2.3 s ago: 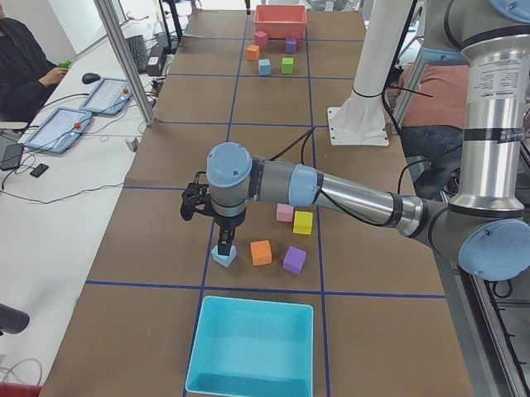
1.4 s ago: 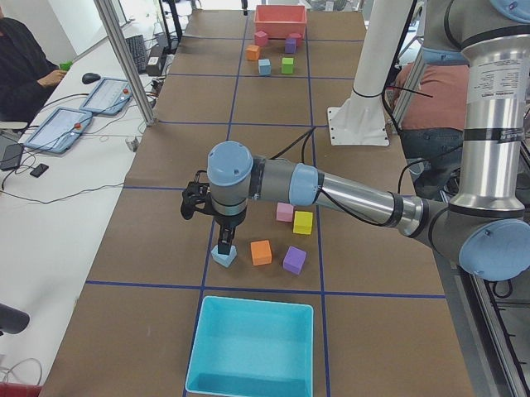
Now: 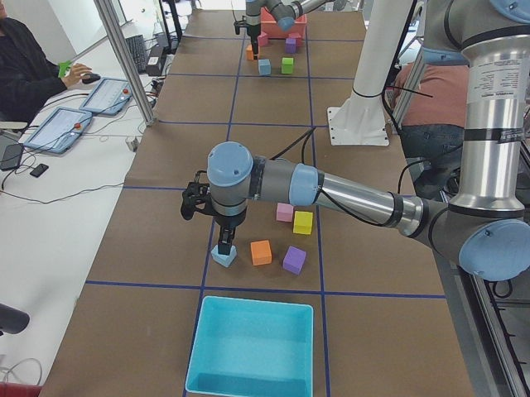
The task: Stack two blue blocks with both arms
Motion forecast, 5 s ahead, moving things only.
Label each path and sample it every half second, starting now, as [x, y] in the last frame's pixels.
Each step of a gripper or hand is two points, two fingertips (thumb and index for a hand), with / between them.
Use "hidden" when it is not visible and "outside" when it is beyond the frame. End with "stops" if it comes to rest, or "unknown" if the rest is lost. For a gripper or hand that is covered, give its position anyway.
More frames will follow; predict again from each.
light blue block: [264, 67] [264, 67] [264, 67] [264, 67] [264, 67] [264, 67] [262, 66] [261, 73] [261, 82] [261, 92] [262, 99]
human hand on the left: [84, 75]/[92, 69] [89, 74]/[98, 75] stops
robot's left gripper: [226, 249]/[233, 220] [226, 249]/[233, 220] [226, 249]/[233, 220] [226, 249]/[233, 220] [226, 249]/[233, 220] [226, 249]/[233, 220] [226, 250]/[233, 220] [216, 249]/[223, 220] [196, 243]/[212, 220] [196, 236]/[213, 217] [197, 245]/[214, 226]
robot's right gripper: [257, 61]/[255, 53] [264, 63]/[262, 55] [267, 67]/[265, 59] [267, 70]/[265, 61] [266, 72]/[264, 64] [265, 75]/[263, 68] [264, 74]/[262, 69] [254, 70]/[253, 64] [255, 81]/[255, 75] [258, 98]/[260, 91] [261, 114]/[263, 107]

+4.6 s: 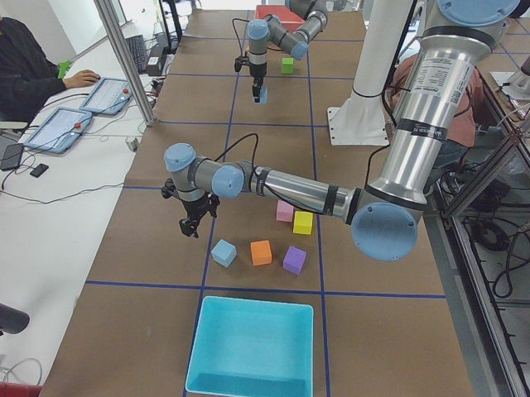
light blue block: [261, 94] [262, 101] [264, 108] [265, 113] [266, 114] [266, 116] [266, 119] stops
robot's left gripper: [197, 236]/[214, 218] [198, 249]/[215, 230] [204, 258]/[220, 239] [210, 258]/[225, 238] [214, 254]/[227, 233] [216, 258]/[229, 238] [218, 259]/[231, 238] [218, 260]/[231, 239] [219, 260]/[231, 241] [221, 258]/[230, 243] [219, 251]/[227, 239]
robot's right gripper: [259, 104]/[261, 97] [261, 116]/[263, 109] [262, 121]/[264, 113] [263, 122]/[265, 114] [264, 122]/[265, 115] [265, 124]/[266, 117] [264, 128]/[266, 121] [264, 129]/[266, 120] [260, 123]/[263, 112] [257, 117]/[260, 107] [257, 111]/[260, 101]

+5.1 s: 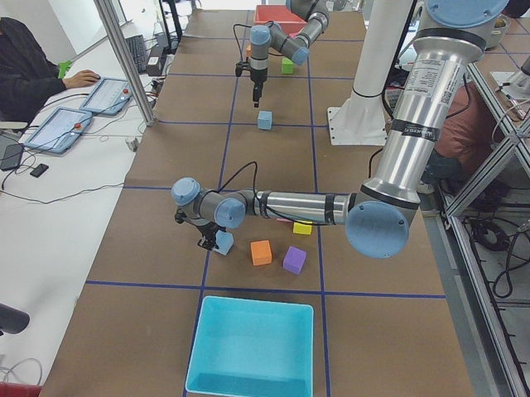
light blue block: [221, 242] [232, 202] [242, 161] [252, 125] [258, 111] [258, 108] [260, 107] [263, 108] stops
robot's left gripper: [217, 247]/[225, 235] [212, 202]/[217, 190] [233, 153]/[235, 141] [252, 129]/[252, 119] [259, 116]/[257, 106] [257, 110]/[257, 101] [260, 113]/[260, 105] [265, 116]/[266, 108] stops
robot's right gripper: [258, 109]/[260, 99] [255, 90]/[257, 82] [243, 59]/[244, 51] [238, 25]/[236, 17] [241, 9]/[238, 2] [245, 6]/outside stops

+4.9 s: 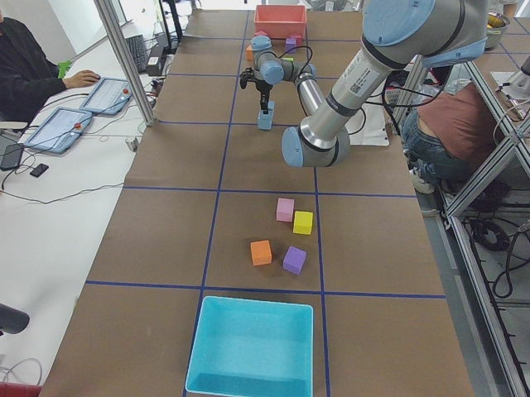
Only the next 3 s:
robot's left gripper: [266, 114]/[267, 107] [265, 115]/[267, 104] [254, 110]/[258, 97] [223, 134]/[230, 117] [212, 202]/[221, 178] [234, 250]/[240, 221] [245, 262]/[249, 232]

